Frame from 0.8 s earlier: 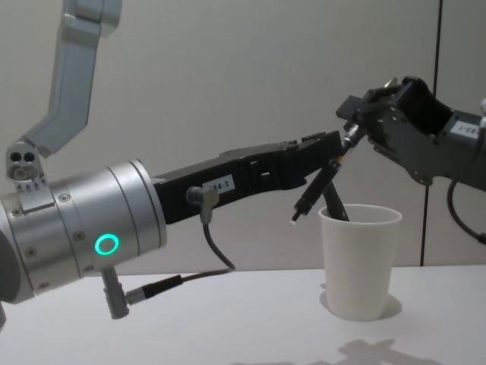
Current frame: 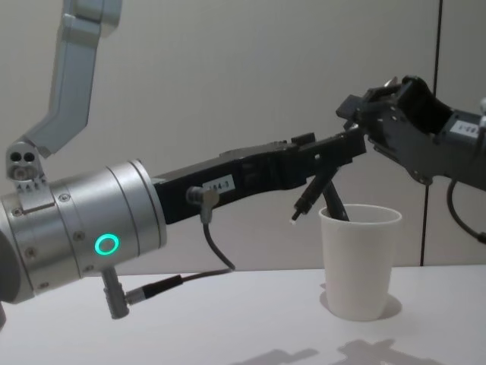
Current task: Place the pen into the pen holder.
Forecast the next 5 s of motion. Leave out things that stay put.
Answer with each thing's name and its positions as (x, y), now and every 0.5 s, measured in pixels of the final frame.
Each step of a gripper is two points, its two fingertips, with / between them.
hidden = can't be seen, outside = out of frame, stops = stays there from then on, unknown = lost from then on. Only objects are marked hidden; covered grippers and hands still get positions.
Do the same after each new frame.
black and silver pen: (344, 150) (358, 124) (376, 98) (397, 71) (412, 82) (416, 111) (391, 141) (378, 188) (377, 246) stops
left gripper: (360, 141)/(309, 144) (366, 141)/(303, 145) (370, 141)/(299, 145) (370, 141)/(299, 145) (370, 141)/(299, 145) (370, 141)/(299, 145) (370, 141)/(299, 145) (370, 141)/(299, 145) (370, 141)/(299, 145) (370, 141)/(299, 145) (365, 147)/(294, 149)
right gripper: (364, 117)/(347, 109) (376, 92)/(359, 85) (388, 67)/(373, 60) (402, 40)/(388, 35) (410, 55)/(398, 50) (411, 88)/(400, 82) (387, 120)/(376, 114) (376, 138)/(352, 134) (377, 148)/(333, 147) (377, 140)/(323, 143) (395, 125)/(338, 128)

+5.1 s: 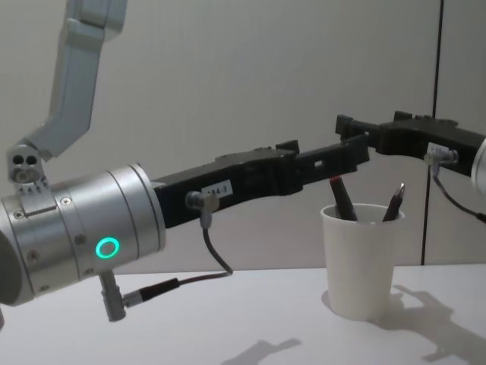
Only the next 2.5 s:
left gripper: (364, 148)/(293, 151) (326, 177)/(255, 167) (290, 183)/(219, 166) (254, 190)/(183, 164) (245, 190)/(173, 162) (243, 189)/(171, 161)
right gripper: (399, 122)/(342, 125) (426, 147)/(365, 151) (453, 168)/(390, 174) (481, 188)/(415, 196) (484, 192)/(420, 201) (484, 192)/(420, 201)

